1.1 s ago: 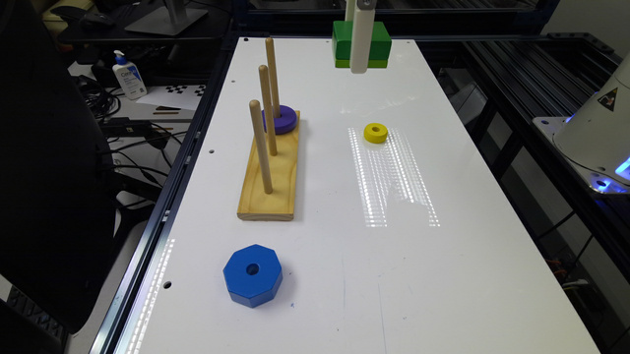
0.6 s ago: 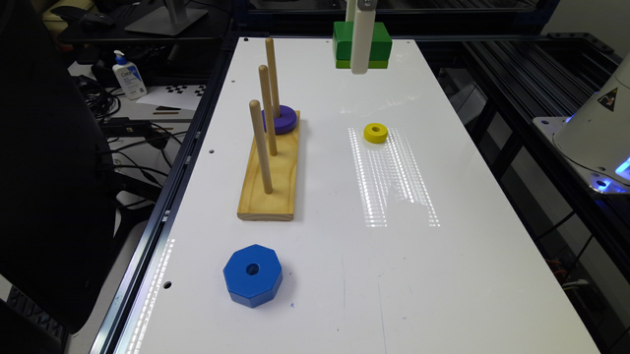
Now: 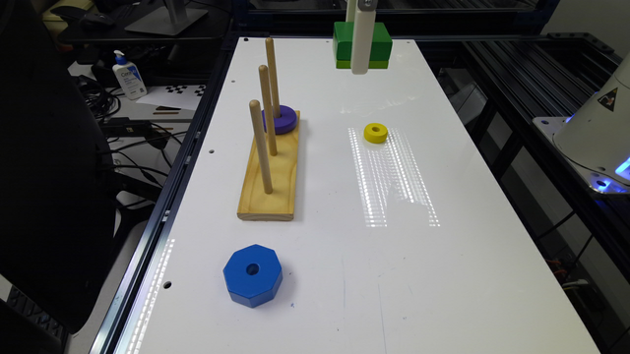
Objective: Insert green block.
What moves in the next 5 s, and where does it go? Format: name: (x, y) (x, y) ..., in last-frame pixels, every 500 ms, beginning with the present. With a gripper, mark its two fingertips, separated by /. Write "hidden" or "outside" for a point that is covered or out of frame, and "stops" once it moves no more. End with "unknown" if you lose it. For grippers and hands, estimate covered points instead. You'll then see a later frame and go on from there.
green block: (362, 45) (362, 45) (349, 46) (320, 50) (281, 55) (263, 61) (257, 66) (258, 76) (258, 89) (258, 94) (258, 94)
white robot gripper: (359, 72)/(348, 50) (359, 72)/(348, 50) (345, 74)/(336, 51) (316, 77)/(313, 54) (276, 83)/(281, 59) (258, 89)/(268, 65) (251, 96)/(263, 70) (252, 105)/(263, 79) (253, 118)/(263, 92) (254, 124)/(263, 97) (254, 124)/(263, 97)

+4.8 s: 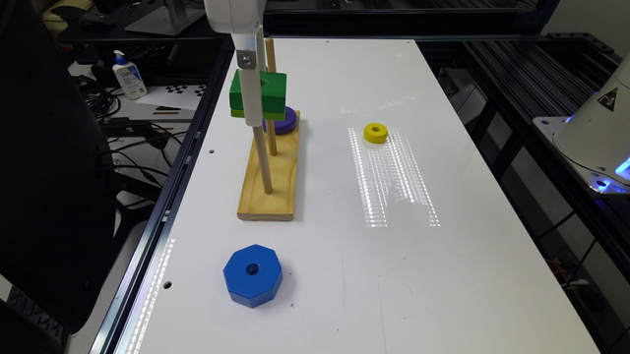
green block: (258, 94) (258, 94) (257, 88) (257, 88) (256, 88) (253, 96) (252, 100) (253, 102) (253, 105) (254, 113) (254, 117)
white robot gripper: (254, 124)/(263, 97) (254, 124)/(263, 97) (252, 116)/(262, 90) (252, 116)/(262, 90) (251, 117)/(261, 91) (249, 124)/(259, 98) (248, 128)/(258, 102) (248, 130)/(258, 104) (248, 133)/(258, 107) (248, 141)/(258, 114) (249, 145)/(258, 118)

